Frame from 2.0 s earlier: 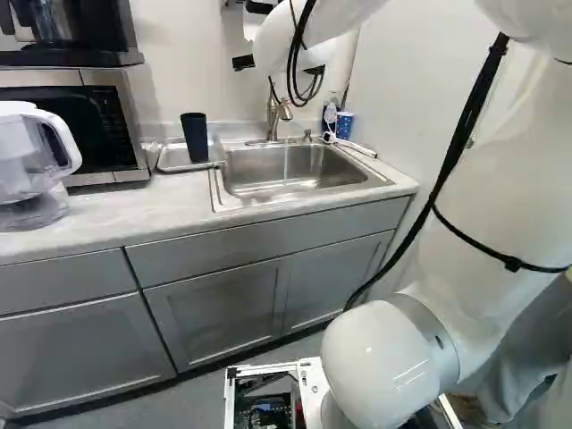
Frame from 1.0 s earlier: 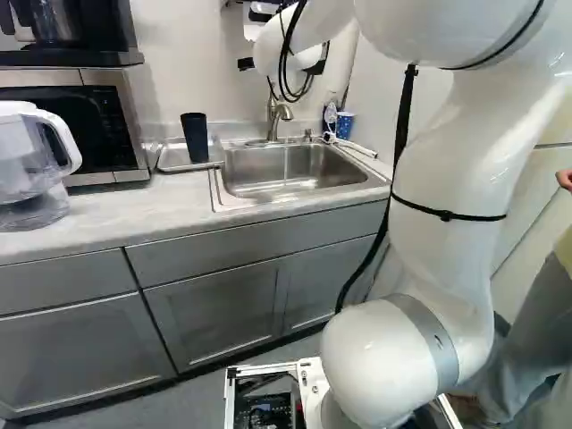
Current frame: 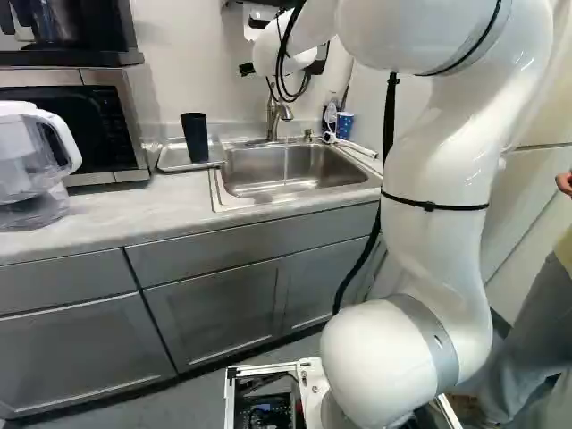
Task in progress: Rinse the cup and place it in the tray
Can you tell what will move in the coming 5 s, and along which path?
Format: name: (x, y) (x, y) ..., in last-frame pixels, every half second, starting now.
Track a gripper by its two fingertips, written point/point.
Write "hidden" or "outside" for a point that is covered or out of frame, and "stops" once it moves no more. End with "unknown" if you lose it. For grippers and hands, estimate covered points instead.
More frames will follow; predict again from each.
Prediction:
robot gripper: (248, 72)/(290, 76) (245, 74)/(287, 78) (243, 76)/(284, 80) (242, 78)/(283, 83) (242, 81)/(283, 85) (241, 83)/(282, 87) (241, 86)/(282, 89) (242, 91)/(283, 94) (240, 89)/(282, 92) (237, 86)/(281, 91) (237, 91)/(283, 95)

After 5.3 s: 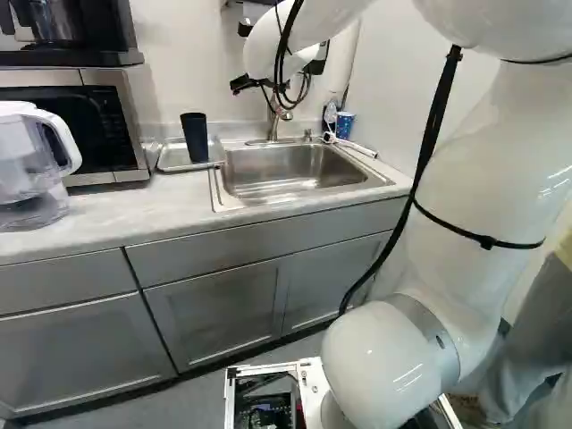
robot gripper: (237, 96)/(284, 99) (240, 108)/(289, 112) (248, 120)/(298, 124) (261, 130)/(314, 132) (268, 132)/(324, 133) stops

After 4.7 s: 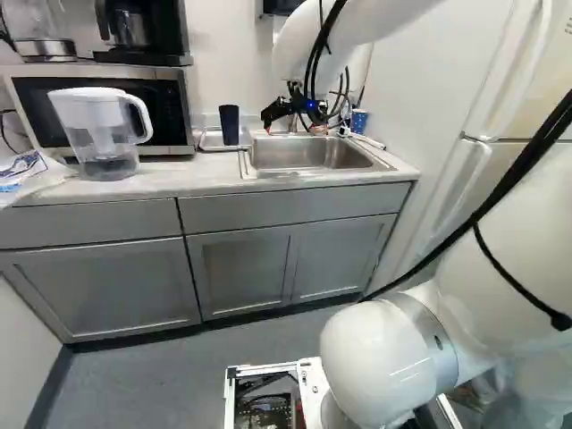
robot gripper: (268, 132)/(326, 133) (268, 132)/(326, 133) (268, 132)/(326, 133) (268, 133)/(326, 134) (268, 134)/(326, 134) (269, 138)/(327, 139) (271, 149)/(328, 153) (273, 159)/(329, 166) (285, 177)/(340, 190) (291, 195)/(345, 220) (296, 208)/(346, 240)

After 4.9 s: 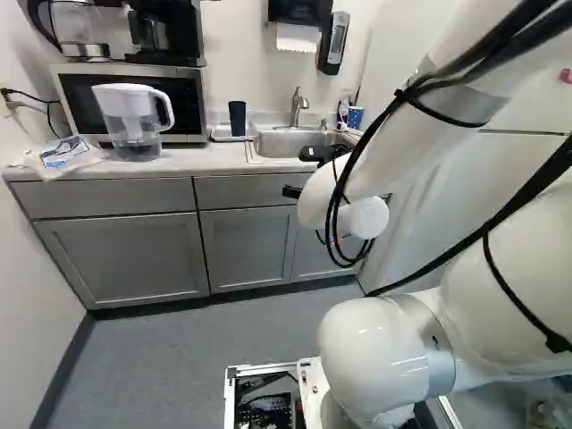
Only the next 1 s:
robot gripper: (295, 206)/(346, 237) (299, 215)/(347, 252) (300, 218)/(347, 255)

